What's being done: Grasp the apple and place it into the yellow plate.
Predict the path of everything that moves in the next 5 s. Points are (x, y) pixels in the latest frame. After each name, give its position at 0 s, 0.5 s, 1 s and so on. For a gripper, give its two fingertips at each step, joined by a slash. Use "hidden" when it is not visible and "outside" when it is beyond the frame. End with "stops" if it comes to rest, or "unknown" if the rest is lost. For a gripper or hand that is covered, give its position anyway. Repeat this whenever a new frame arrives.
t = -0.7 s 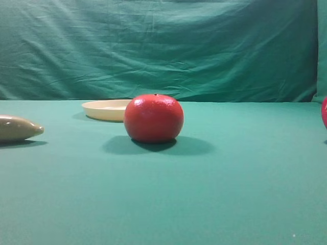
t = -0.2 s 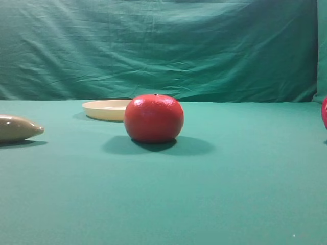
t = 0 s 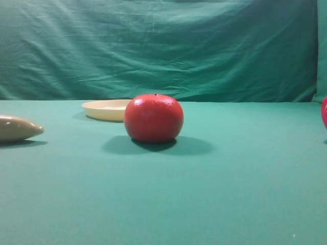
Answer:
pinkish-red apple: (325, 112) (325, 112) (325, 112) (325, 112) (325, 112) (325, 112) (325, 112) (326, 112) (307, 72) (233, 22) (158, 42)
black robot gripper: outside outside outside outside outside outside outside outside outside (214, 23)/(258, 20) (139, 35)/(176, 36)

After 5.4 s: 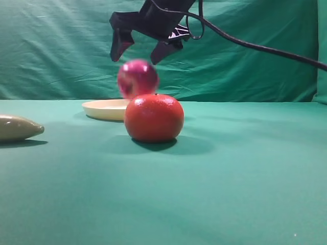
pinkish-red apple: (137, 80) (144, 91) (125, 92) (111, 92) (121, 92) (135, 91) (133, 91) (124, 92) (137, 91) (142, 91) (133, 91)
black robot gripper: (114, 61)/(154, 64) (130, 19)/(156, 20) outside outside outside outside outside outside outside outside outside

